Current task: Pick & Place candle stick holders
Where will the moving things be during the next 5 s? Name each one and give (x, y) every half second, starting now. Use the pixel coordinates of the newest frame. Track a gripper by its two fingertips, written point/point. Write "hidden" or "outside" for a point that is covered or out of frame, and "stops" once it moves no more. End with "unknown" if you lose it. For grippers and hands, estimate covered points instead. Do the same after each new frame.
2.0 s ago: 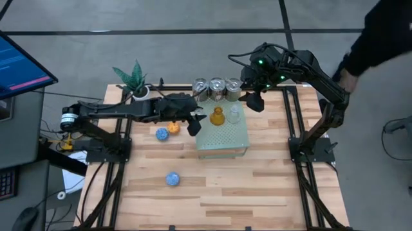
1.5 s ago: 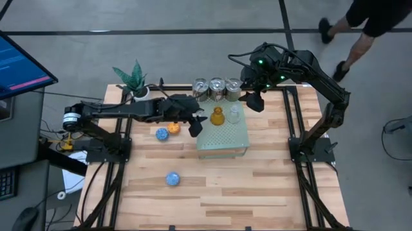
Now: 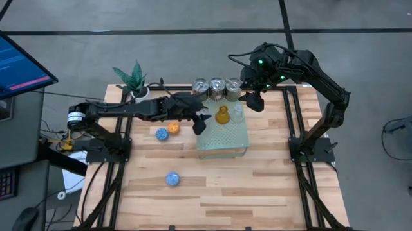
robot's left gripper: (208, 109)/(211, 115) (208, 108)/(211, 115) (208, 106)/(212, 113) (192, 101)/(196, 114) (164, 124)/(170, 135) (161, 125)/(167, 136) (163, 126)/(168, 137) (162, 128)/(167, 138) stops

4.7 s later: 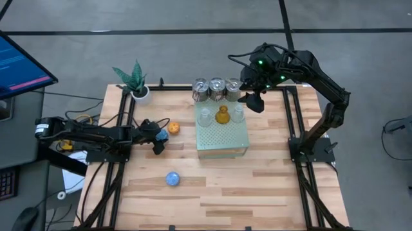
blue patterned candle tin: (162, 135) (165, 133) (171, 132) (183, 132) (195, 132) (201, 133) (203, 136) stops
robot's left gripper: (163, 130)/(168, 139) (167, 128)/(172, 137) (174, 128)/(179, 137) (183, 122)/(186, 134) (198, 125)/(202, 137) (207, 131)/(211, 143) (205, 129)/(210, 142) (206, 131)/(210, 143) (206, 130)/(211, 143) (197, 131)/(200, 145) (190, 140)/(190, 142)

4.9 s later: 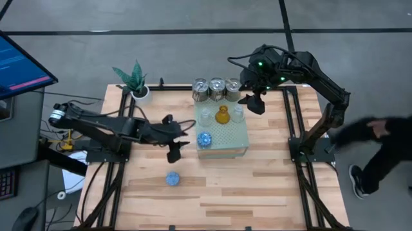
blue patterned candle tin: (204, 139) (206, 139) (211, 136) (212, 135) (212, 135) (212, 135) (212, 135) (212, 135) (218, 136) (224, 137) (230, 139)
robot's left gripper: (188, 135)/(189, 142) (197, 144)/(197, 144) (206, 142)/(206, 142) (189, 129)/(189, 131) (160, 106)/(160, 113) stops
robot's right gripper: (239, 103)/(239, 91) (238, 105)/(238, 93) (237, 109)/(237, 98) (219, 124)/(217, 111) (205, 145)/(201, 130) (205, 141)/(202, 127) (207, 141)/(204, 128) (210, 144)/(207, 130) (218, 146)/(216, 132) (217, 149)/(214, 136) (221, 146)/(219, 137)

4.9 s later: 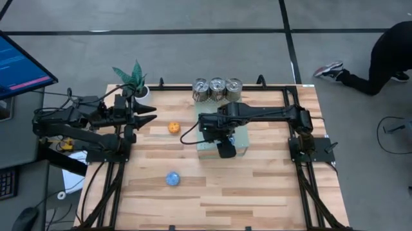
blue patterned candle tin: (229, 139) (235, 139) (238, 137) hidden hidden hidden hidden hidden hidden (240, 136) (240, 136)
robot's right gripper: (220, 146)/(217, 137) (225, 144)/(224, 139) (226, 140)/(225, 136) (229, 134)/(229, 129) (229, 149)/(229, 148) (231, 143)/(231, 142) (232, 146)/(232, 146) (231, 139)/(231, 139) (225, 140)/(225, 140) (220, 136)/(220, 136) (225, 142)/(225, 142)

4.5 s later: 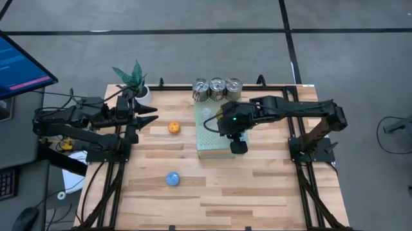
robot's left gripper: (161, 110)/(162, 116) (161, 109)/(162, 115) (161, 108)/(162, 114) (160, 106)/(162, 112) (160, 105)/(162, 111) (160, 105)/(162, 111) (159, 106)/(161, 112) (167, 111)/(173, 122) (171, 115)/(177, 126) (174, 118)/(179, 128) (175, 120)/(180, 130)
robot's right gripper: (220, 136)/(220, 136) (225, 142)/(225, 142) (224, 137)/(224, 137) (246, 110)/(246, 110) (249, 110)/(249, 110) (243, 110)/(243, 110) (240, 107)/(240, 107) (251, 93)/(251, 93) (258, 93)/(258, 93) (260, 96)/(260, 96) (260, 95)/(260, 95)

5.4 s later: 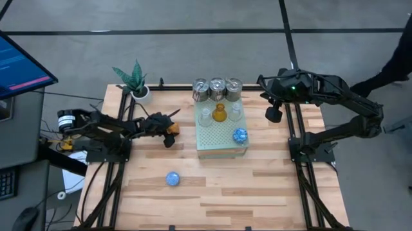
orange patterned candle tin: (173, 128) (174, 129) (174, 130) (174, 131) (175, 129) (176, 126) (182, 124) (197, 129) (208, 135) (212, 139) (212, 137)
robot's left gripper: (175, 124)/(179, 133) (177, 122)/(181, 132) (176, 123)/(181, 134) (175, 126)/(180, 137) (176, 126)/(180, 135) (177, 121)/(181, 130) (184, 118)/(186, 129) (200, 121)/(201, 134) (212, 131)/(215, 144) (212, 133)/(218, 145) (211, 130)/(219, 140)

